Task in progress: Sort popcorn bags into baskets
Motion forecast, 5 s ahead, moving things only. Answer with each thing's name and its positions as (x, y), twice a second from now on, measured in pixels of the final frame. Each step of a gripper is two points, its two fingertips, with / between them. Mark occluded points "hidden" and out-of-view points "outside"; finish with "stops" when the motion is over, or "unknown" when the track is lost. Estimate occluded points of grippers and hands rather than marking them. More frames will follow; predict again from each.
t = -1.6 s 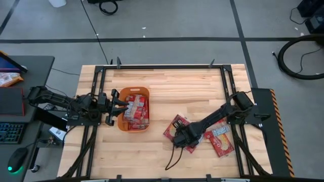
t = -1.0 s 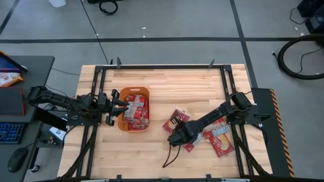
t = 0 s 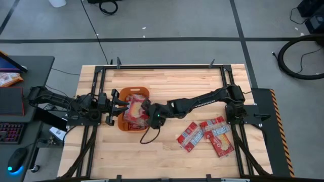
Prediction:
red popcorn bag: (190, 137) (190, 137) (190, 137) (190, 137) (192, 136) (192, 131) (182, 119) (167, 111) (152, 109) (137, 107) (134, 107)
robot's left gripper: (129, 104)/(129, 108) (129, 102)/(129, 106) (129, 101)/(128, 105) (125, 99)/(125, 103) (125, 99)/(125, 103) (127, 100)/(126, 104) (128, 101)/(127, 105) (130, 103)/(129, 106) (129, 105)/(128, 109) (128, 104)/(127, 107) (127, 102)/(126, 106)
robot's right gripper: (143, 113)/(143, 112) (145, 105)/(143, 102) (174, 128)/(172, 124) (192, 139)/(190, 135) (195, 135)/(193, 132) (190, 133)/(189, 133) (184, 120)/(184, 120) (166, 104)/(165, 104) (144, 105)/(144, 105) (137, 104)/(137, 104) (137, 105)/(137, 105)

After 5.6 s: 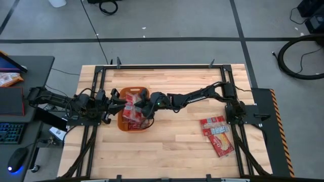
red popcorn bag: (214, 126) (214, 126) (214, 126) (214, 126) (214, 126) (214, 126) (213, 125) (212, 125) (202, 122) (184, 117) (162, 106)
robot's right gripper: (134, 105)/(134, 105) (139, 104)/(138, 101) (174, 130)/(172, 127) (202, 135)/(202, 131) (209, 138)/(209, 132) (206, 138)/(206, 131) (206, 135)/(206, 128) (205, 131)/(206, 129) (196, 130)/(196, 130) (181, 114)/(181, 114) (163, 106)/(163, 106)

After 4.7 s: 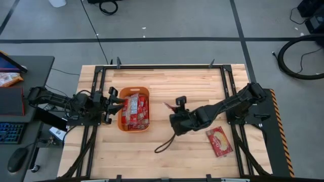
red popcorn bag: (175, 110) (151, 104) (138, 100) (134, 104) (132, 110) stops
robot's left gripper: (126, 101)/(125, 105) (121, 116)/(118, 120) (124, 109)/(123, 113) (125, 106)/(125, 110) (124, 104)/(124, 109) (124, 104)/(124, 109) (122, 103)/(122, 107) (120, 102)/(121, 106) stops
robot's right gripper: (173, 109)/(173, 108) (154, 103)/(154, 103) (138, 97)/(138, 96) (132, 108)/(132, 108) (137, 120)/(136, 118) (151, 117)/(149, 112) (185, 135)/(184, 130) (210, 147)/(211, 142) (214, 147)/(217, 142) (212, 146)/(215, 141) (212, 145)/(216, 139)

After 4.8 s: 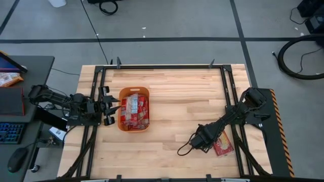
red popcorn bag with yellow picture: (220, 141) (221, 141) (212, 135) (187, 120) (160, 105) (139, 103) (131, 111) stops
robot's left gripper: (120, 101)/(120, 106) (120, 101)/(120, 106) (120, 101)/(120, 106) (120, 98)/(119, 102) (124, 107)/(122, 111) (125, 109)/(123, 112) (124, 108)/(122, 112) (124, 108)/(122, 111) (125, 109)/(124, 113) (128, 97)/(128, 101) (129, 96)/(129, 100)
robot's right gripper: (212, 144)/(216, 138) (214, 144)/(217, 140) (209, 141)/(209, 141) (186, 123)/(186, 123) (162, 111)/(162, 111) (143, 108)/(143, 108) (132, 111)/(132, 110) (138, 102)/(136, 100) (158, 110)/(157, 106) (180, 118)/(180, 113) (186, 114)/(187, 109)

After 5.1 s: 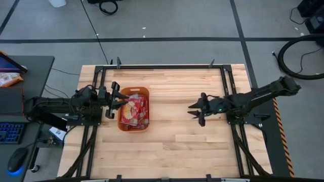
robot's left gripper: (129, 97)/(129, 101) (130, 98)/(129, 102) (129, 96)/(129, 100) (129, 95)/(129, 99) (124, 92)/(124, 95) (125, 95)/(125, 99) (125, 98)/(125, 101) stops
robot's right gripper: (187, 112)/(188, 108) (195, 109)/(195, 105) (199, 107)/(199, 103) (201, 106)/(201, 101) (202, 106)/(202, 101) (204, 109)/(202, 104) (201, 102)/(201, 98) stops

